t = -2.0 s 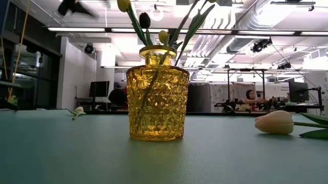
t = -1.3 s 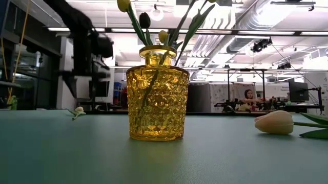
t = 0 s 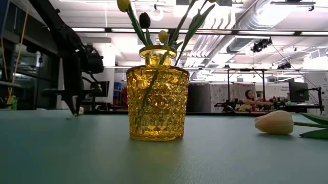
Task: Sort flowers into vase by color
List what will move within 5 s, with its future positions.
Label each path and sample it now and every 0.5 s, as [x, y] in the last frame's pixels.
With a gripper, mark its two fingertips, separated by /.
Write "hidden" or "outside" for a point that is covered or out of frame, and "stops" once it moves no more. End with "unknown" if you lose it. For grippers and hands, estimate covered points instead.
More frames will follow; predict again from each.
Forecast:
white tulip: [77, 113] [92, 72] [100, 35] hidden hidden [160, 5] [162, 9] [162, 13] [156, 40] [156, 46] [156, 46]
robot's left gripper: [75, 115]/[76, 115] [98, 74]/[98, 74] outside outside outside outside outside outside outside outside outside

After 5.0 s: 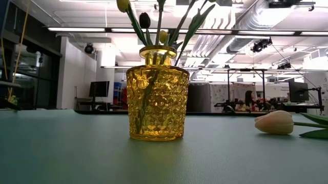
pale pink tulip: [298, 125] [298, 125] [298, 125] [294, 96] [287, 52] hidden [173, 4] [175, 7] [171, 13] [164, 20] [167, 28]
robot's right gripper: outside outside outside outside [263, 28]/[263, 28] outside outside outside outside outside outside

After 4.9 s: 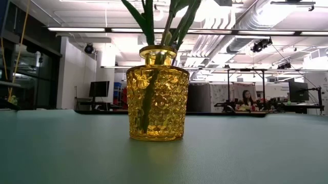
robot's left gripper: outside outside outside [86, 8]/[86, 8] [87, 12]/[87, 12] [88, 13]/[88, 13] [88, 13]/[88, 13] [80, 12]/[80, 12] stops
robot's right gripper: outside outside outside outside [242, 14]/[242, 14] [245, 28]/[245, 28] [245, 63]/[245, 63] [256, 63]/[256, 63] [256, 60]/[256, 60] stops

